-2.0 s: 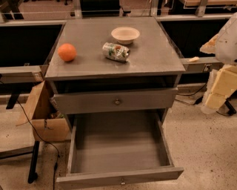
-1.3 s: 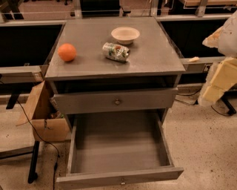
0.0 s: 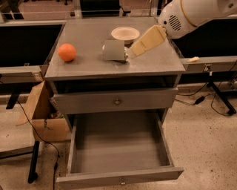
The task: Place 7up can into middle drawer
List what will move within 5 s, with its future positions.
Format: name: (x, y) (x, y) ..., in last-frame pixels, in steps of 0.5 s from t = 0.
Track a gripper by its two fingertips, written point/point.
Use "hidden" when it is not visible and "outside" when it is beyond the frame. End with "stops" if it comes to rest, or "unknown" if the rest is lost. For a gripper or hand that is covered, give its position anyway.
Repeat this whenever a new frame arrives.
dented silver and green 7up can: (116, 52) (116, 52) (116, 52) (116, 52) (116, 52) (116, 51) (116, 49) (120, 47) (126, 41) (132, 45) (140, 58)
robot gripper with yellow fingers: (129, 55)/(144, 39) (122, 55)/(136, 38) (104, 57)/(116, 39) (95, 56)/(114, 34) (93, 56)/(113, 33) (100, 59)/(116, 39) (107, 60)/(118, 45) (113, 57)/(123, 44) (120, 53)/(131, 40) (128, 59)/(140, 45) (139, 73)/(151, 56)

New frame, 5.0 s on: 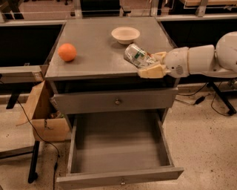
dented silver and green 7up can: (140, 58) (135, 71) (134, 75) (131, 89) (119, 112) (107, 130) (100, 139) (98, 142) (100, 143) (102, 144) (110, 151)
robot gripper with yellow fingers: (139, 73)/(151, 56) (137, 85)/(145, 64) (136, 89)/(143, 68) (133, 103)/(138, 81) (121, 125)/(124, 104) (110, 141)/(112, 122) (103, 150)/(106, 131) (101, 152)/(104, 134) (103, 153)/(106, 135) (104, 153)/(107, 136) (107, 158)/(110, 133)

